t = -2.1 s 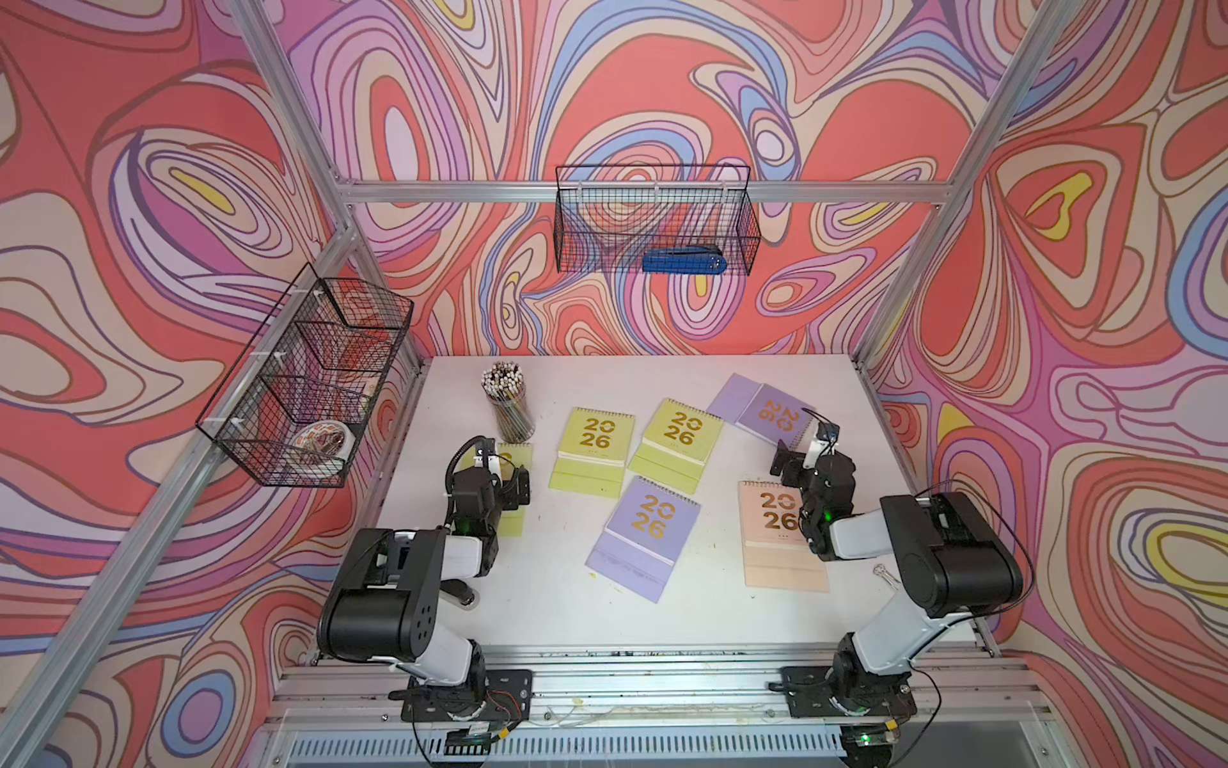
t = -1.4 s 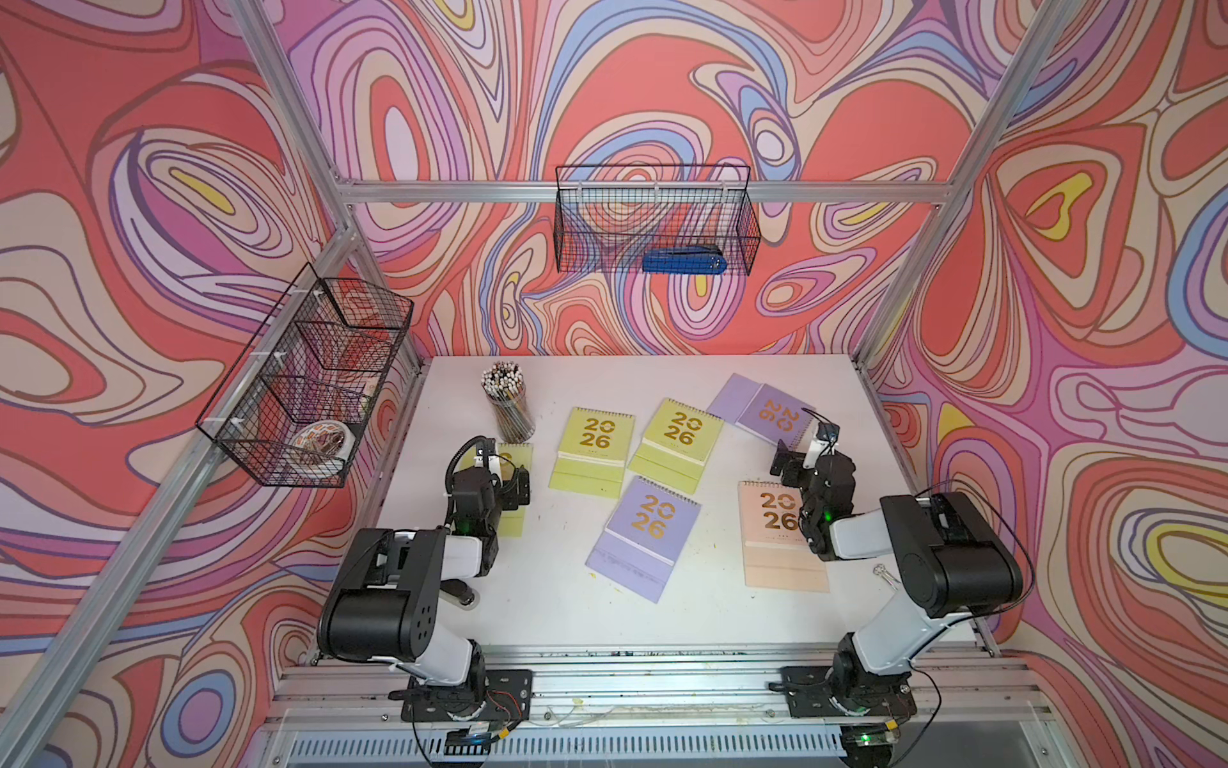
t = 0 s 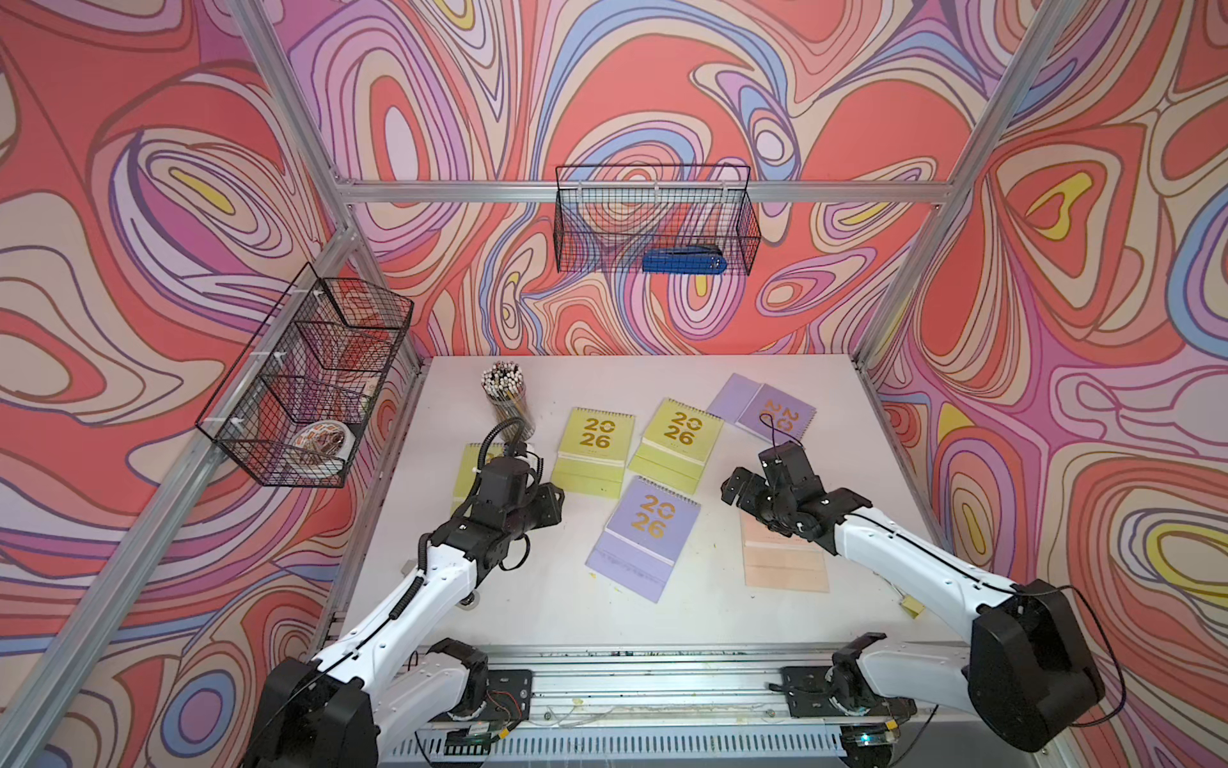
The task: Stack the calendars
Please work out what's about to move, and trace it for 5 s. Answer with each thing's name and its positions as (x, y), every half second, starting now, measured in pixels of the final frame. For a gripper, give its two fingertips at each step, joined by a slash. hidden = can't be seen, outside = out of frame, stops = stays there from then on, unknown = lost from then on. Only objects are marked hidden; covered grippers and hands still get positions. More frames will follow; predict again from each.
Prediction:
robot's left gripper: (549, 497)/(563, 494) (581, 522)/(581, 522) (598, 527)/(599, 527) (605, 525)/(606, 525) (614, 536)/(615, 536) (614, 554)/(615, 554) (612, 544)/(613, 544) (614, 551)/(615, 551) (616, 555)/(617, 554) (612, 554)/(612, 554) (639, 525)/(640, 525)
robot's right gripper: (723, 486)/(763, 509) (690, 507)/(727, 531) (678, 508)/(713, 532) (668, 502)/(701, 524) (665, 501)/(698, 523) (664, 502)/(697, 522) (665, 503)/(700, 522) (661, 501)/(696, 519) (658, 500)/(693, 517) (674, 496)/(711, 513) (762, 485)/(800, 514)

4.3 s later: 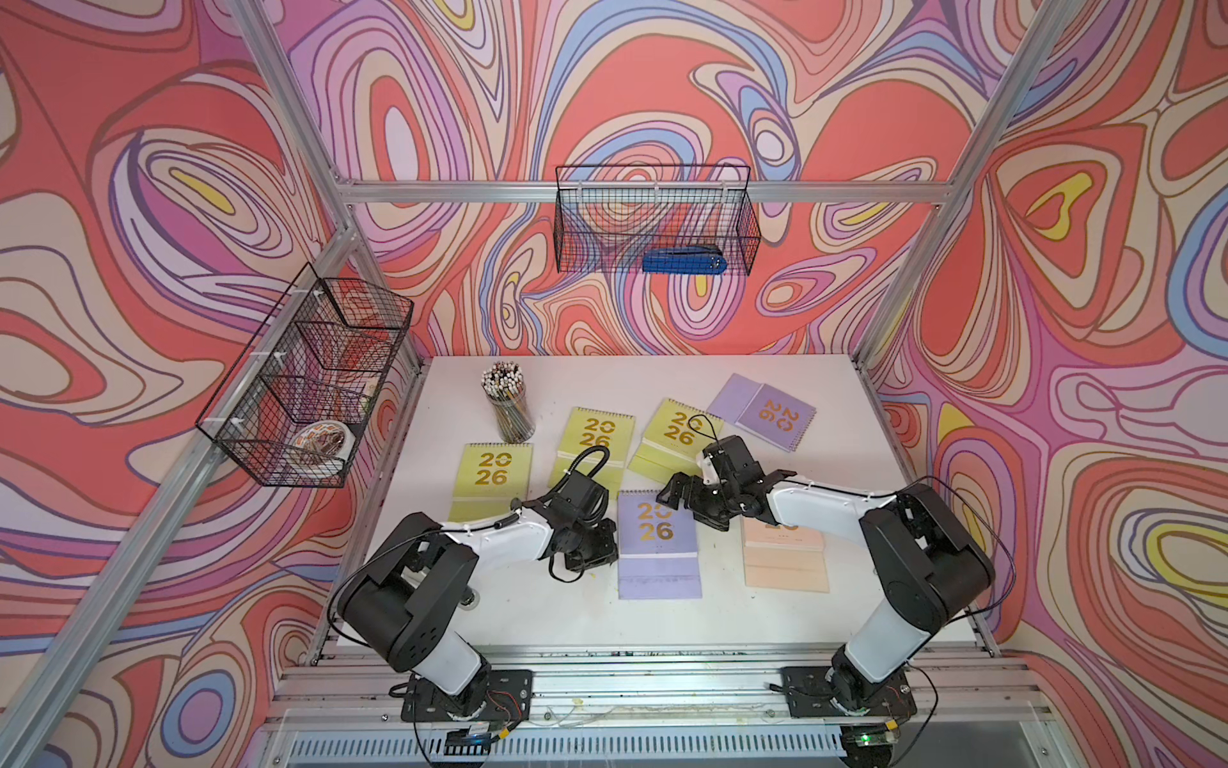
peach 2026 calendar: (781, 536) (781, 536) (781, 536) (781, 536) (775, 535) (769, 534) (768, 534) (769, 530) (769, 524) (769, 519) (762, 508)
robot's left gripper: (615, 557)/(616, 557) (620, 529)/(620, 529) (684, 517)/(685, 517) (711, 516)/(712, 516) (718, 516)/(718, 516) (719, 525)/(719, 525) (725, 528)/(726, 528) stops
robot's right gripper: (658, 500)/(693, 516) (735, 482)/(772, 508) (786, 488)/(826, 518) (790, 502)/(830, 531) (772, 506)/(809, 535) (774, 512)/(813, 539) (768, 511)/(806, 538) (768, 502)/(803, 528) (762, 484)/(783, 503) (773, 492)/(788, 505) (782, 495)/(786, 499)

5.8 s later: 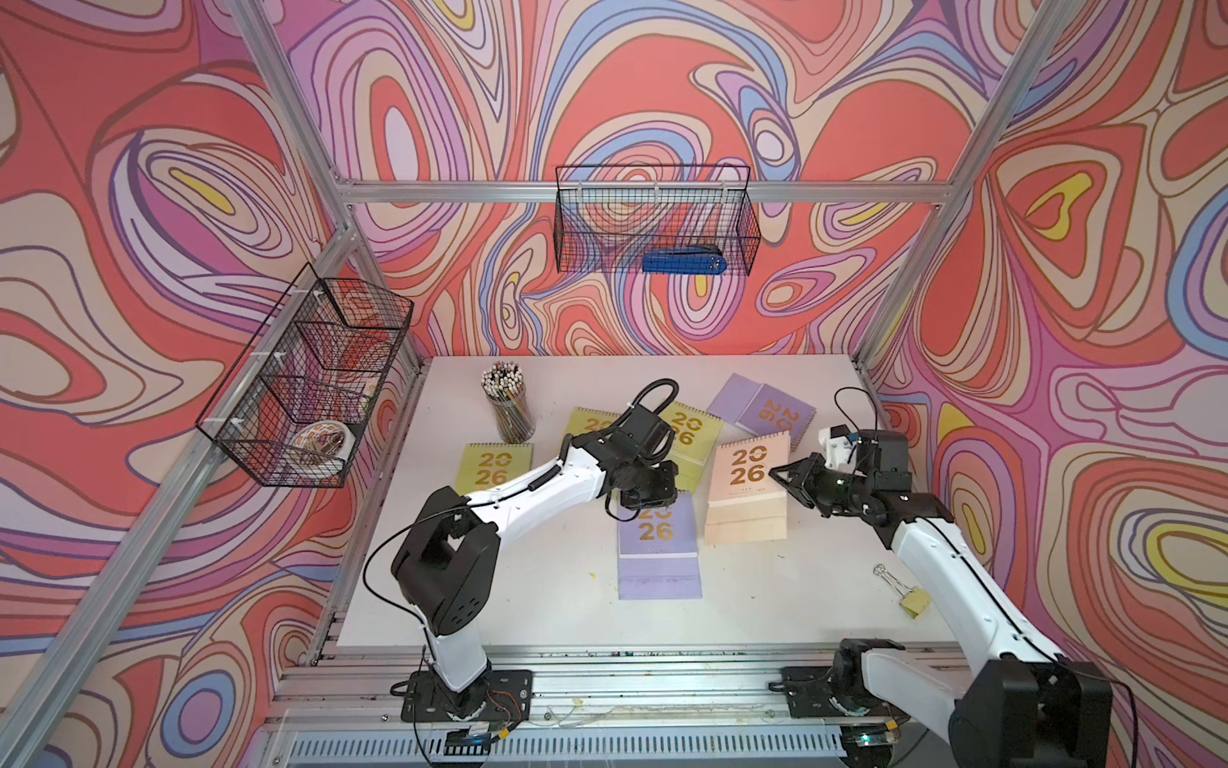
peach 2026 calendar: (748, 490) (695, 516) (663, 530) (658, 530) (657, 534) stops
robot's left gripper: (674, 499)/(674, 499) (633, 510)/(634, 510) (606, 543)/(607, 543) (611, 543)/(611, 543) (613, 544)/(614, 544) (614, 545)/(615, 545) (614, 546)/(615, 545) (615, 546)/(615, 546) (615, 546)/(616, 545) (615, 509)/(616, 509) (633, 461)/(634, 460)
robot's right gripper: (770, 472)/(773, 476) (714, 500)/(716, 504) (683, 505)/(686, 508) (676, 510)/(678, 513) (676, 516)/(679, 519) (678, 520)/(685, 526) (678, 518)/(690, 528) (678, 517)/(694, 530) (680, 508)/(700, 525) (706, 484)/(732, 513) (708, 451)/(734, 481)

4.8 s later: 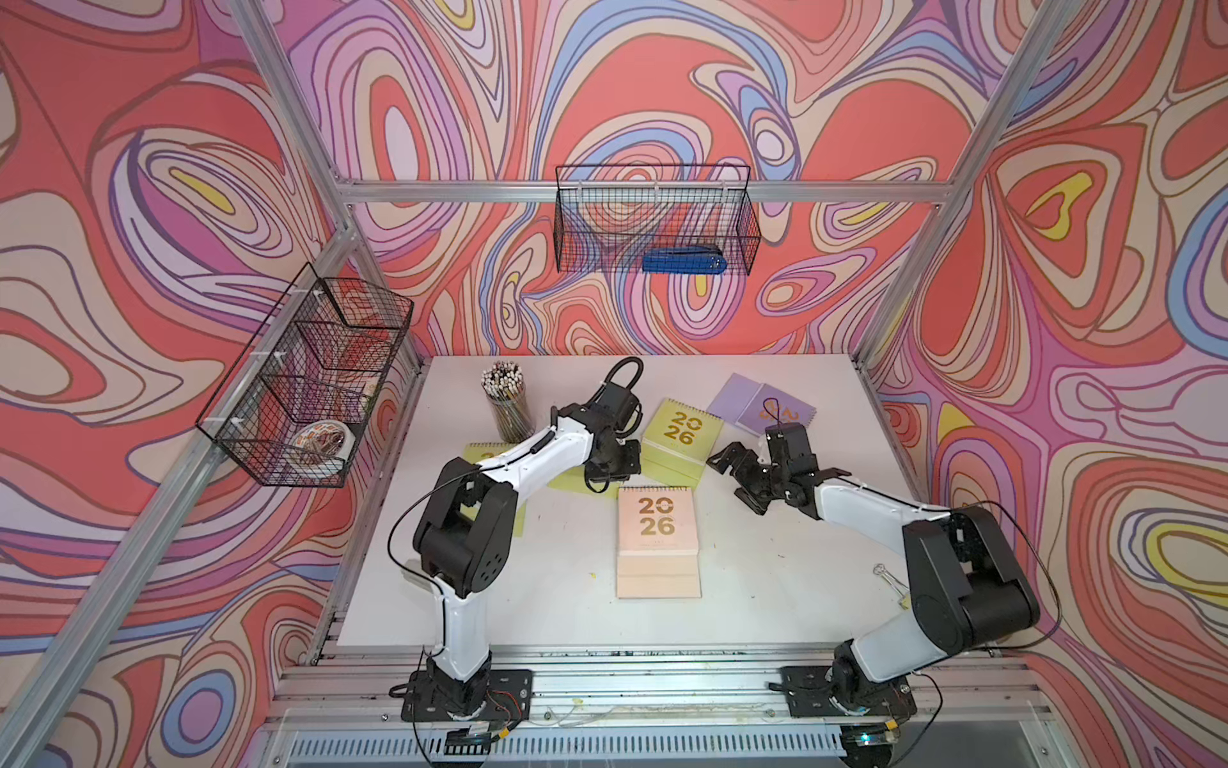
yellow-green 2026 calendar: (675, 445) (675, 445) (675, 445) (674, 444) (673, 440) (673, 436) (679, 430) (687, 436) (680, 467) (661, 509) (658, 527)
robot's left gripper: (628, 475)/(628, 475) (636, 439)/(637, 439) (644, 428)/(644, 428) (646, 431)/(646, 431) (645, 431)/(646, 431) (644, 431)/(645, 431) (644, 429)/(644, 429) (632, 429)/(632, 428) (612, 477)/(613, 477) (595, 522)/(596, 522) (605, 538)/(606, 538)
robot's right gripper: (709, 461)/(735, 491) (702, 440)/(727, 470) (698, 437)/(722, 466) (691, 429)/(714, 459) (688, 424)/(704, 450) (691, 431)/(695, 436) (696, 424)/(699, 427) (706, 428)/(708, 432) (695, 456)/(697, 459) (680, 503)/(683, 505) (676, 515)/(678, 518)

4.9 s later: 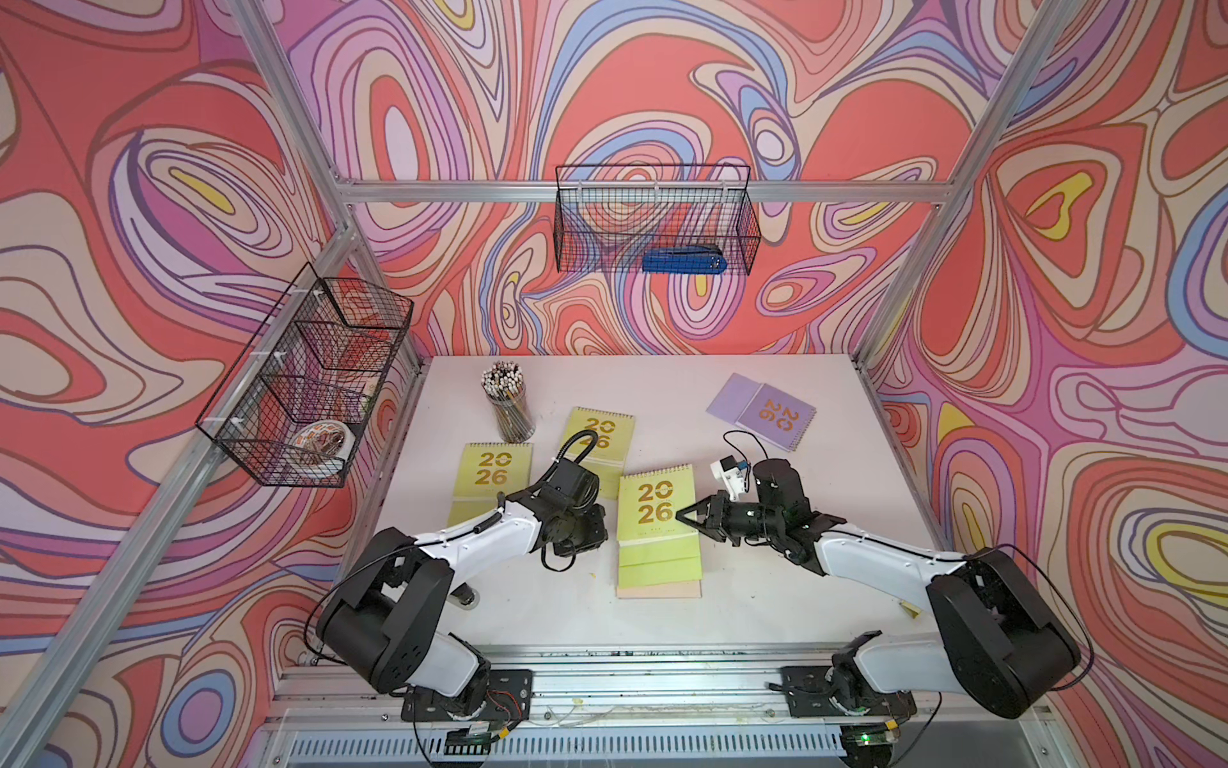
robot's right gripper: (677, 516)/(679, 518) (675, 520)/(677, 522) (675, 522)/(681, 527) (675, 520)/(684, 527) (675, 521)/(688, 530) (673, 518)/(691, 530) (670, 509)/(697, 526) (675, 514)/(704, 530) (670, 515)/(695, 530) (678, 503)/(708, 519) (679, 504)/(710, 520)

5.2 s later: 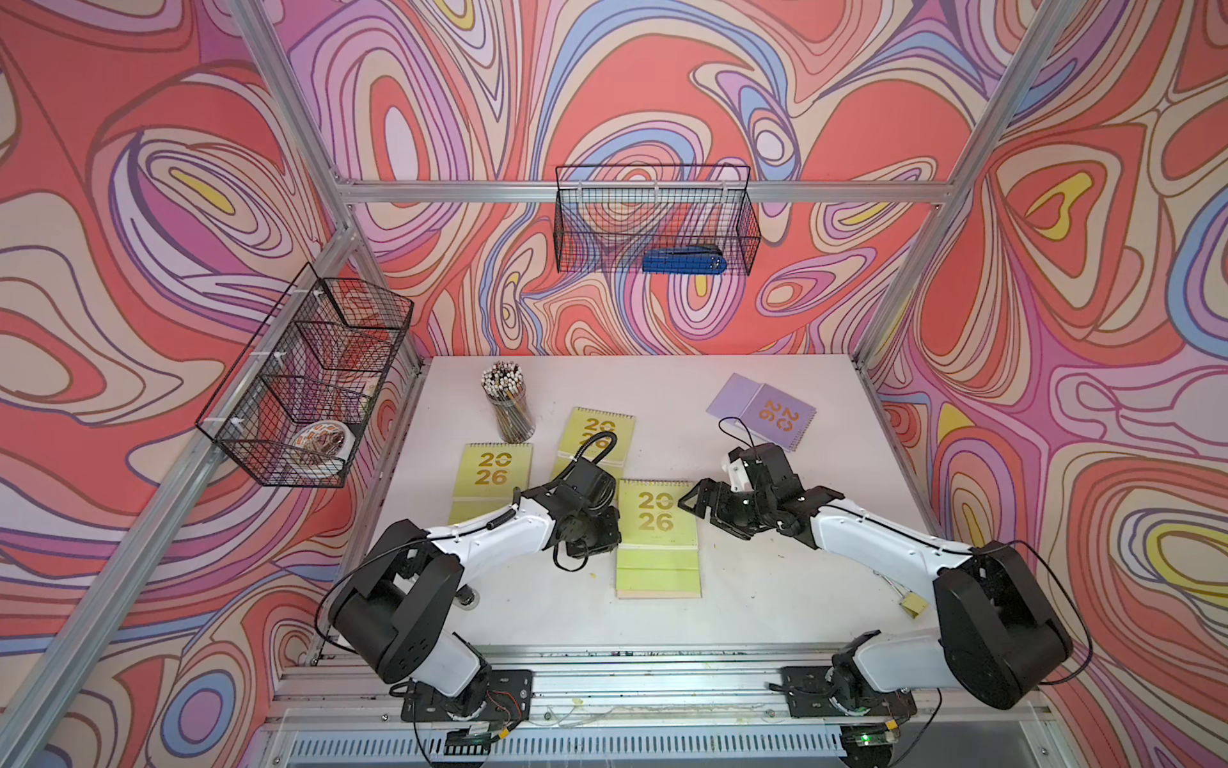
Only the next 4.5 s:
purple 2026 calendar: (762, 411) (762, 411) (762, 411) (762, 411) (759, 413) (754, 417) (754, 417) (754, 417) (743, 421) (739, 422)
robot's left gripper: (616, 543)/(617, 543) (614, 535)/(614, 535) (641, 487)/(642, 487) (652, 481)/(653, 480) (650, 479)/(651, 479) (655, 475)/(656, 474) (680, 443)/(681, 443) (692, 431)/(692, 430) (706, 440)/(706, 440) (704, 445)/(705, 445)
robot's right gripper: (679, 504)/(710, 520) (696, 497)/(728, 517) (749, 403)/(783, 428) (776, 372)/(808, 396) (785, 385)/(815, 409) (776, 419)/(804, 447) (798, 398)/(827, 426) (790, 385)/(816, 411) (758, 405)/(783, 431) (756, 417)/(779, 445)

